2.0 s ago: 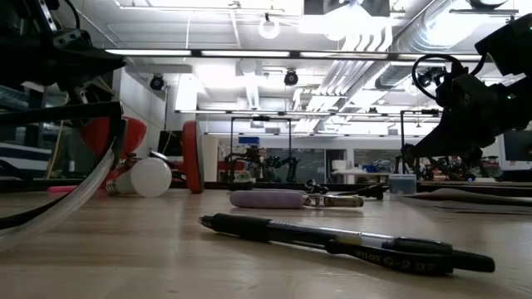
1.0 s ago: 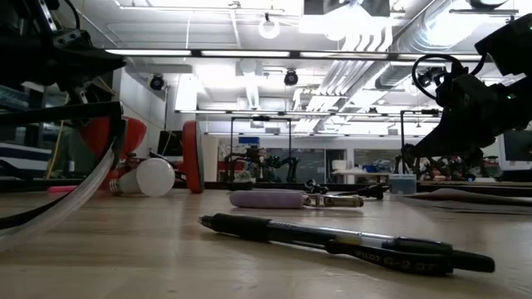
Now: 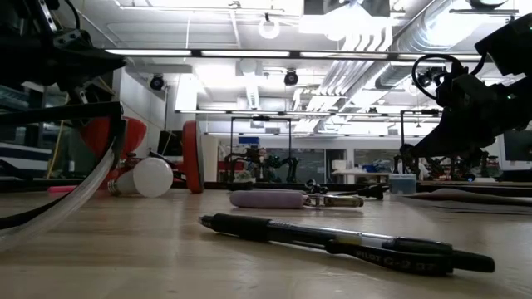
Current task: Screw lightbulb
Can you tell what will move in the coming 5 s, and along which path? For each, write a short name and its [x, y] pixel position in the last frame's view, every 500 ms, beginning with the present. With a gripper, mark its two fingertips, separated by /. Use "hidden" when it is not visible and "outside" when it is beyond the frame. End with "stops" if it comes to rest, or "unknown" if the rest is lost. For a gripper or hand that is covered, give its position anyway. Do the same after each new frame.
white light bulb: [145, 178] [145, 178] [145, 178] [145, 178] [142, 178] [144, 177] [148, 174] [151, 171] [162, 157] [172, 46] [153, 19]
robot's left gripper: [126, 64]/[126, 64] [126, 64]/[126, 64] [126, 64]/[126, 64] [140, 58]/[140, 58] [93, 108]/[85, 93] [142, 134]/[134, 131] [141, 157]/[127, 160] [144, 186]/[128, 192] [159, 166]/[153, 168] [169, 64]/[176, 60] [159, 34]/[167, 27]
robot's right gripper: [411, 154]/[411, 154] [393, 49]/[393, 49] outside outside outside outside outside/[309, 3] outside/[310, 5] outside/[310, 5] outside [239, 26]/[247, 41]

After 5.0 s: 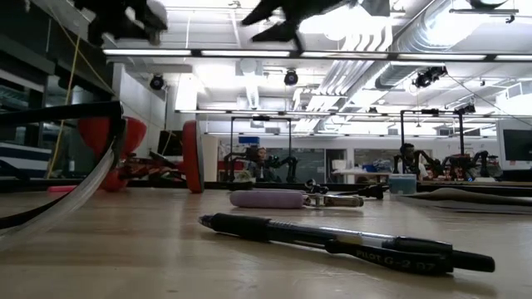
white light bulb: [153, 19] [150, 0] hidden hidden hidden hidden hidden hidden hidden hidden hidden
red desk lamp: [140, 155] [140, 155] [140, 155] [139, 155] [138, 155] [154, 155] [173, 156] [193, 157] [206, 157] [209, 157] [212, 156]
robot's left gripper: [159, 34]/[167, 27] outside outside outside outside outside outside outside outside stops
robot's right gripper: [239, 26]/[247, 41] [189, 85]/[201, 95] [190, 111]/[203, 120] [188, 117]/[202, 127] [182, 126]/[196, 137] [209, 142]/[219, 146] [270, 135]/[278, 134] [298, 98]/[303, 98] [220, 74]/[220, 75] [182, 120]/[182, 120] [184, 133]/[184, 133]

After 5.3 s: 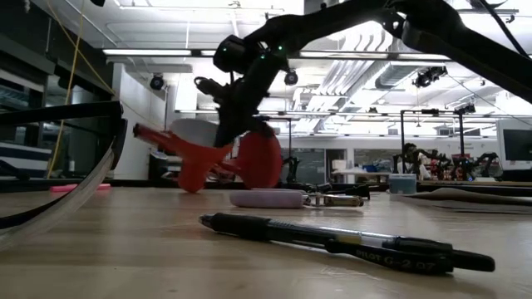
white light bulb: hidden hidden hidden hidden hidden hidden [242, 17] [250, 49] [249, 72] [252, 81] [251, 92]
red desk lamp: [214, 155] [233, 154] [236, 148] [226, 148] [216, 149] stops
purple-handled metal tool: [294, 199] [294, 199] [294, 199] [304, 200] [314, 201] stops
robot's left gripper: outside outside outside outside outside outside [259, 39]/[264, 23] [257, 71]/[264, 58] [251, 97]/[257, 88] [256, 105]/[262, 95] [251, 112]/[259, 98]
robot's right gripper: [220, 149]/[220, 149] [267, 160]/[267, 160] [273, 145]/[273, 145] [263, 111]/[263, 111] [287, 50]/[287, 50] outside outside outside outside outside outside

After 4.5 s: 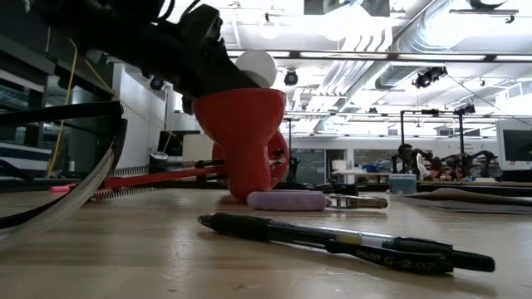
white light bulb: [252, 81] [251, 92] [251, 104] [248, 105] [249, 103] [249, 105] [249, 105] [246, 104] [244, 103] [239, 101] [233, 97]
robot's left gripper: [256, 105]/[262, 95] [251, 112]/[259, 98] [242, 129]/[249, 120] [244, 128]/[253, 120] [239, 134]/[249, 124] [236, 135]/[246, 127] [237, 135]/[247, 127] [237, 135]/[246, 127] [236, 135]/[245, 129] [238, 132]/[246, 126] [229, 131]/[234, 125]
robot's right gripper: outside outside outside outside outside outside [278, 85]/[278, 85] [267, 85]/[267, 85] [251, 78]/[251, 78] [243, 71]/[243, 71] [231, 65]/[231, 65]

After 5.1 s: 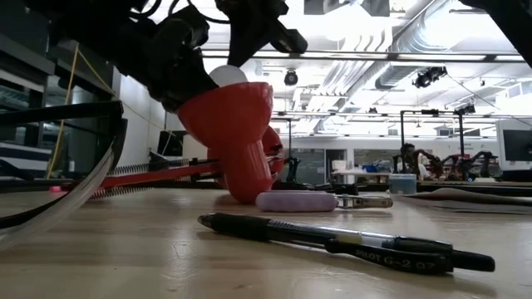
white light bulb: [232, 96] [229, 96] [227, 95] [225, 95] [224, 95] [221, 96] [219, 97] [216, 100] stops
red desk lamp: [206, 146] [203, 145] [200, 144] [198, 143] [195, 143] [194, 142] [193, 141] [192, 140] stops
robot's left gripper: [227, 129]/[232, 123] [218, 119]/[219, 111] [226, 124]/[228, 116] [218, 126]/[219, 115] [215, 139]/[216, 133] [211, 135]/[209, 125] [213, 134]/[209, 119] [218, 117]/[211, 102] [224, 120]/[216, 106] [221, 126]/[212, 113] [220, 112]/[208, 100]
robot's right gripper: [230, 65]/[230, 65] [230, 65]/[230, 65] [231, 64]/[231, 64] [229, 61]/[229, 61] [230, 63]/[230, 63] [228, 65]/[228, 65] [226, 66]/[227, 66] [227, 67]/[227, 67] [224, 64]/[224, 64] [211, 70]/[211, 70] [211, 75]/[211, 75]

